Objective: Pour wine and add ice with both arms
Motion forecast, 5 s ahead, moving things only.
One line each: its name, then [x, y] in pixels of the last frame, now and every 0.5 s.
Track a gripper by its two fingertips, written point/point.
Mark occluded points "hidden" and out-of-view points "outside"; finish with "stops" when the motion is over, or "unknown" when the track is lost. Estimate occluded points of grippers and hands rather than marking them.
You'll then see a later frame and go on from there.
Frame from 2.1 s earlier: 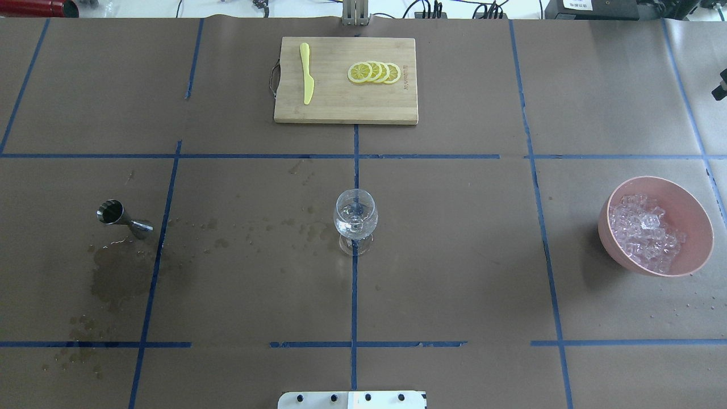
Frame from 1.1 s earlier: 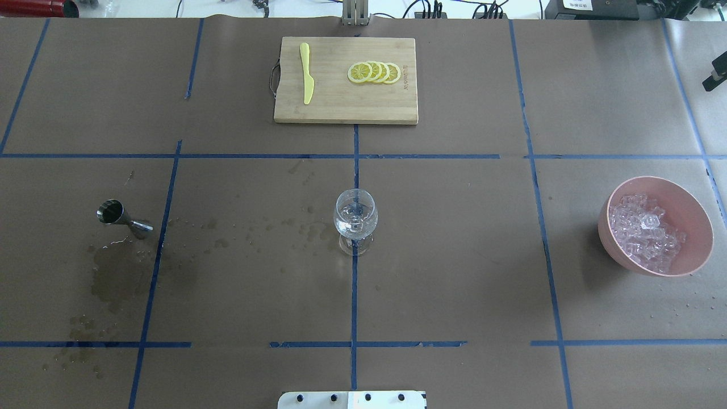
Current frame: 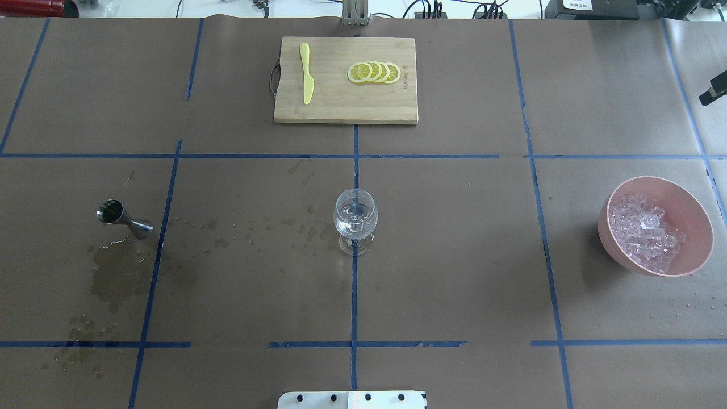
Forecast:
robot's left gripper: outside outside/[4, 117] [3, 157]/[33, 180] [21, 202]/[50, 227] [55, 228]/[84, 250] [78, 249]/[112, 261] [88, 247]/[124, 255] [87, 238]/[126, 248] [97, 236]/[137, 246] [112, 238]/[151, 248] [107, 227]/[146, 236]

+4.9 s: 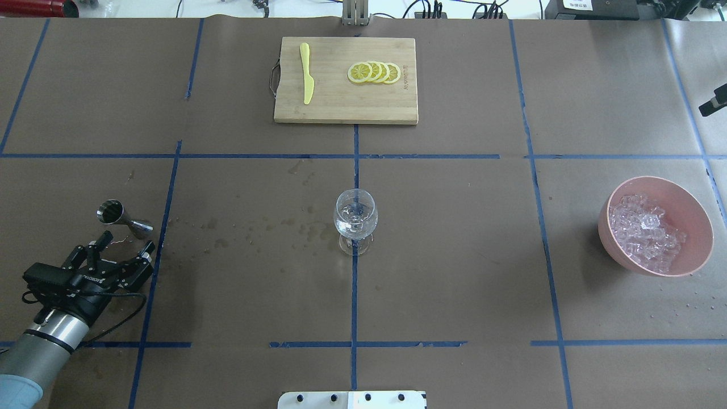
steel jigger: [124, 219] [124, 219] [124, 218] [127, 203] [129, 187] [135, 171] [190, 152] [240, 135] [266, 137] [292, 138] [315, 143]
robot's left gripper: [108, 229]/[148, 238] [106, 220]/[145, 228] [115, 214]/[148, 220] [119, 209]/[148, 214] [138, 202]/[147, 204] [148, 169]/[157, 172] [189, 141]/[198, 146] [258, 134]/[268, 140] [285, 141]/[294, 147] [302, 142]/[311, 148] [319, 151]/[328, 159]

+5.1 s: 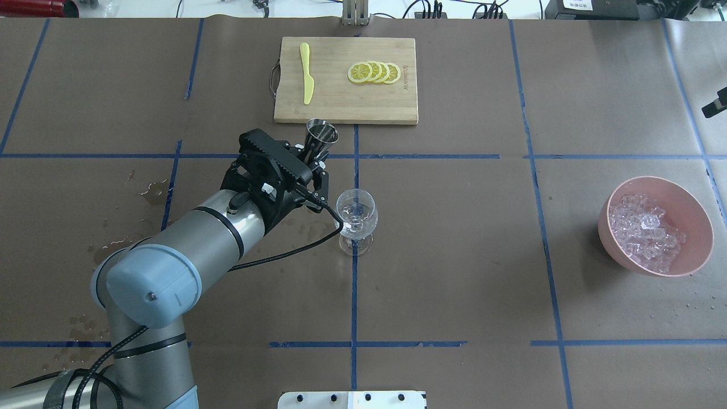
steel jigger: [318, 144] [333, 179] [333, 191] [329, 199] [329, 202] [329, 204] [327, 206] [325, 208] [324, 202] [317, 189] [269, 183]
robot's left gripper: [321, 154]/[329, 162] [332, 181]/[340, 189] [331, 192]/[338, 200] [326, 197]/[332, 206] [322, 199]/[328, 209] [317, 200]/[321, 210] [314, 200]/[317, 210] [310, 199]/[312, 210] [309, 195]/[310, 206] [306, 181]/[310, 192] [269, 184]/[277, 193]

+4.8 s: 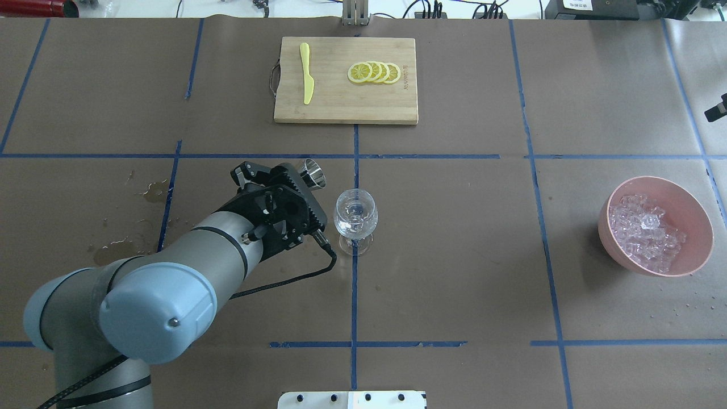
steel jigger: [301, 181] [221, 187] [123, 196] [64, 197] [48, 199] [57, 200] [65, 206] [73, 213] [80, 217] [86, 220] [92, 228]
robot's left gripper: [286, 181]/[292, 191] [230, 189]/[239, 196] [138, 198]/[147, 203] [81, 196]/[91, 199] [62, 196]/[71, 197] [71, 196]/[81, 197] [76, 199]/[85, 200] [76, 201]/[92, 204] [78, 202]/[94, 205] [89, 208]/[104, 211] [97, 216]/[112, 219]

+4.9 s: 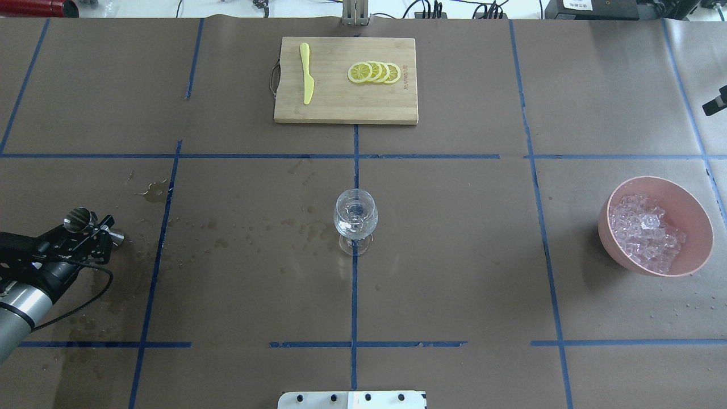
clear ice cube: [650, 222] [650, 222] [650, 222] [650, 222] [650, 222] [650, 222] [650, 222] [650, 222] [650, 222] [649, 222] [636, 202]
robot's left gripper: [96, 216]/[112, 218] [96, 219]/[115, 223] [85, 224]/[124, 234] [65, 241]/[105, 255] [34, 253]/[72, 271] outside/[24, 254] outside outside stops
robot's right gripper: [706, 112]/outside [706, 113]/outside [706, 113]/outside [706, 113]/outside [708, 113]/outside [710, 123]/outside [678, 167]/[717, 172] [639, 201]/[678, 207] [628, 215]/[662, 219] [640, 222]/[652, 224] [639, 210]/[650, 212]

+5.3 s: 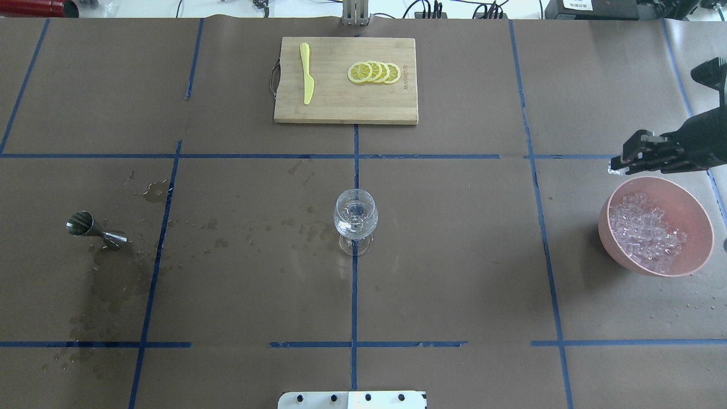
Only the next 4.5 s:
clear ice cube: [616, 168] [473, 149] [350, 188] [340, 203] [347, 209] [354, 214] stops
robot's right gripper: [608, 165]/[620, 169] [461, 139]/[473, 149] [340, 182]/[353, 192] [334, 195]/[347, 205] [345, 200]/[358, 210] [342, 197]/[366, 215] [405, 159]/[431, 181] [529, 116]/[575, 137] [660, 87]/[708, 93] outside

